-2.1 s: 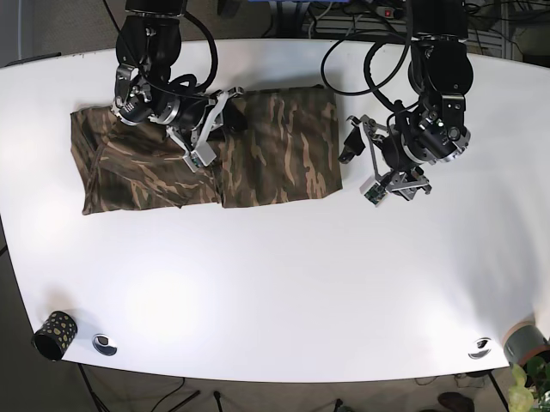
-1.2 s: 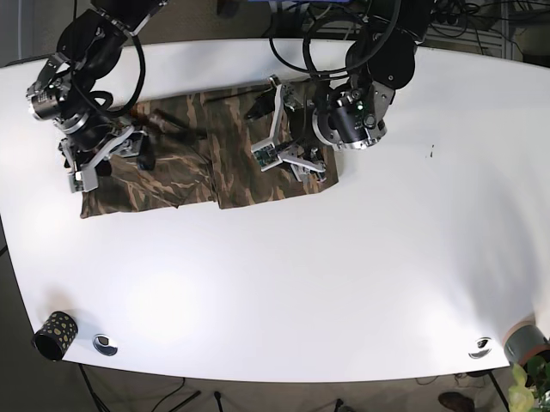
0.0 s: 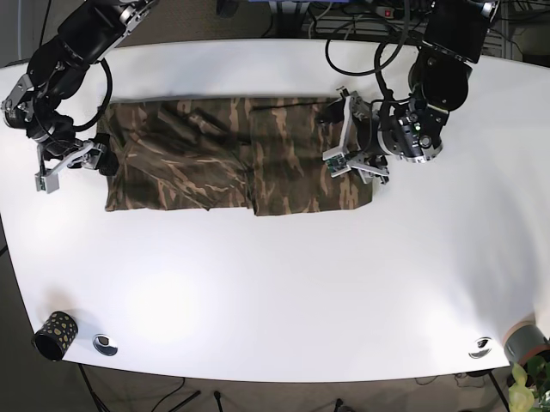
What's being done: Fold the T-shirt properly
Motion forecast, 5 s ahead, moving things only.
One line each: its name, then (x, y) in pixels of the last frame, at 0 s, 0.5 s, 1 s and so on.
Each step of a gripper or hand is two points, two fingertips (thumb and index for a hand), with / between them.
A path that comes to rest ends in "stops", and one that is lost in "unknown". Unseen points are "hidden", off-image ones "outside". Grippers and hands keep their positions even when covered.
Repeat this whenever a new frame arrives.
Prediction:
camouflage T-shirt: (238, 156) (270, 163) (270, 163) (269, 164) (230, 165) (214, 161) (213, 156) stops
robot's left gripper: (344, 158)/(327, 127) (380, 173)/(360, 143) (397, 201)/(370, 175) (403, 177)/(386, 165) (337, 170)/(323, 155) (277, 157)/(264, 141) (274, 156)/(260, 140) (284, 162)/(270, 146) (321, 198)/(304, 182) (247, 169)/(236, 148) (234, 137)/(226, 116)
robot's right gripper: (111, 172)/(81, 165) (135, 166)/(112, 157) (186, 169)/(161, 165) (175, 165)/(171, 164) (142, 181)/(137, 182) (195, 177)/(190, 179) (235, 171)/(218, 180) (213, 172)/(176, 188) (171, 171)/(157, 175) (151, 207)/(142, 209) (171, 212)/(163, 213)

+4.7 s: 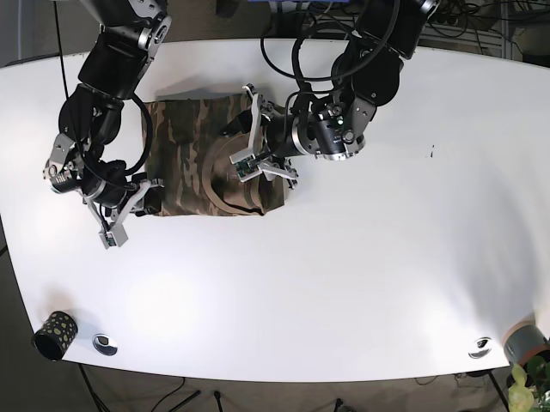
camouflage T-shirt: (215, 156) (217, 154) (234, 161) (259, 172) (283, 178) (308, 180) (318, 179) (320, 179) (384, 188) (449, 182) (513, 166)
robot's left gripper: (233, 157)/(223, 136) (245, 141)/(237, 121) (291, 168)/(282, 149) (334, 218)/(320, 200) (329, 202)/(314, 185) (345, 209)/(328, 194) (354, 222)/(320, 199) (340, 193)/(307, 171) (373, 186)/(341, 171) (486, 174)/(455, 164) (548, 158)/(521, 150)
robot's right gripper: (155, 209)/(146, 211) (171, 205)/(163, 207) (172, 195)/(163, 196) (168, 201)/(158, 204) (180, 184)/(171, 187) (245, 139)/(236, 146) (253, 148)/(244, 155) (234, 153)/(225, 159) (226, 163)/(217, 169) (226, 165)/(216, 171) (223, 171)/(213, 177)

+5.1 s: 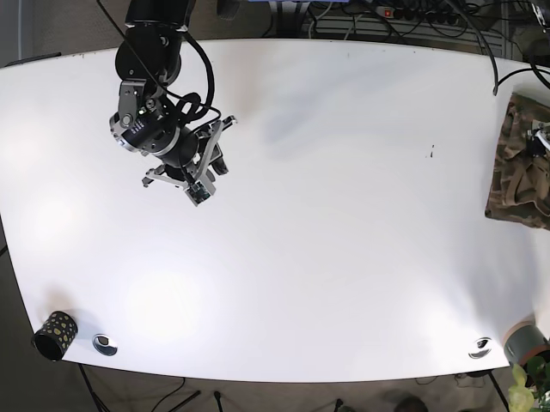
robot's left gripper: outside/(530, 147) outside/(548, 158) (522, 227)/(489, 212) (459, 220)/(421, 211) (434, 145)/(394, 138) (426, 50)/(386, 42) outside outside (400, 2)/outside (395, 6)/(365, 4) (406, 6)/(376, 4)
robot's right gripper: (220, 171)/(210, 177) (220, 172)/(210, 178) (212, 188)/(202, 195) (197, 191)/(186, 196) (174, 138)/(164, 142) (164, 71)/(154, 74) outside/(162, 1) outside outside (206, 6)/(198, 6) (214, 4)/(206, 4)

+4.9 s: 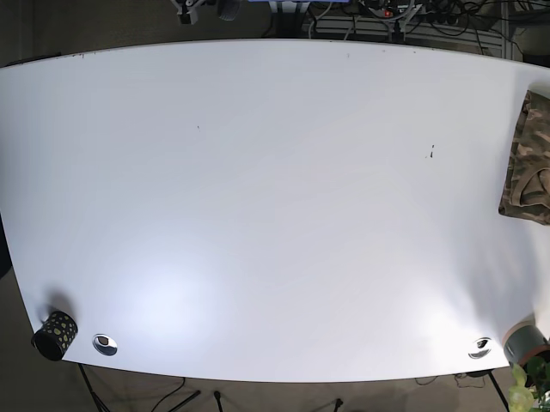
black T-shirt: hidden hidden (196, 316) (258, 244) (268, 221) (263, 220) (263, 215) stops
hand on the left: outside outside outside (115, 179)/(134, 164) (112, 146)/(136, 140) (151, 131)/(180, 102) (96, 201)/(110, 190) outside outside outside outside
hand on the right: outside outside outside (143, 364)/(157, 359) (134, 312)/(149, 311) (171, 322)/(197, 346) (83, 301)/(105, 318) outside outside (21, 380)/(34, 379) outside
robot's left gripper: (405, 6)/(375, 5) (397, 6)/(367, 4) (399, 15)/(369, 12) (399, 11)/(369, 9) (400, 7)/(370, 5) (402, 4)/(371, 1) outside outside outside (433, 31)/(390, 27) (442, 73)/(398, 73)
robot's right gripper: (211, 4)/(203, 5) (223, 13)/(215, 14) (221, 13)/(213, 14) (223, 14)/(215, 15) (224, 10)/(215, 10) (229, 3)/(221, 4) outside outside outside (182, 11)/(171, 14) (184, 58)/(172, 60)

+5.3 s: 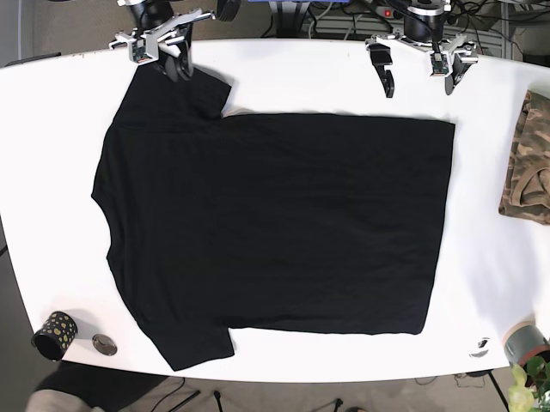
hand on the right: outside outside outside (492, 282)/(502, 262) (524, 191)/(535, 174) outside outside outside outside outside outside
robot's left gripper: (448, 89)/(393, 90) (438, 117)/(384, 116) (443, 126)/(393, 128) (473, 123)/(428, 130) (473, 133)/(427, 140) (479, 148)/(432, 153) (471, 153)/(425, 157) (483, 144)/(440, 151) (488, 116)/(458, 135) (458, 126)/(434, 140) (446, 140)/(426, 154)
robot's right gripper: (187, 80)/(175, 82) (201, 106)/(179, 108) (150, 136)/(136, 132) (126, 118)/(117, 110) (136, 95)/(126, 87) (145, 74)/(135, 65) (168, 76)/(158, 68) (163, 78)/(162, 77) (163, 76)/(163, 76) (163, 76)/(163, 76) (164, 81)/(163, 80)

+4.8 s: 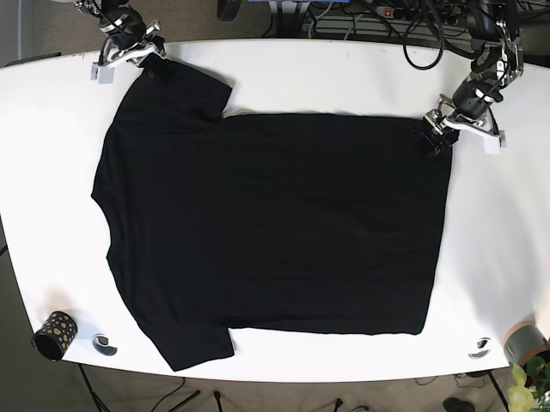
black T-shirt: (263, 215) (263, 215) (263, 215) (281, 204) (289, 202) (298, 200) (300, 213) (301, 225) stops
robot's left gripper: (448, 135)/(427, 148) (439, 143)/(432, 147) (435, 138)/(435, 138) (467, 113)/(467, 113) (466, 104)/(466, 104) (462, 166)/(462, 166) (473, 195)/(472, 195) (468, 210)/(468, 210) (475, 208)/(475, 208) (526, 198)/(498, 221) (518, 190)/(481, 200)
robot's right gripper: (163, 79)/(163, 79) (164, 82)/(164, 81) (165, 81)/(165, 81) (169, 59)/(169, 58) (191, 73)/(191, 73) (192, 138)/(191, 138) (170, 193)/(169, 193) (174, 224)/(173, 224) (176, 232)/(166, 227) (167, 197)/(149, 195) (153, 165)/(132, 164)

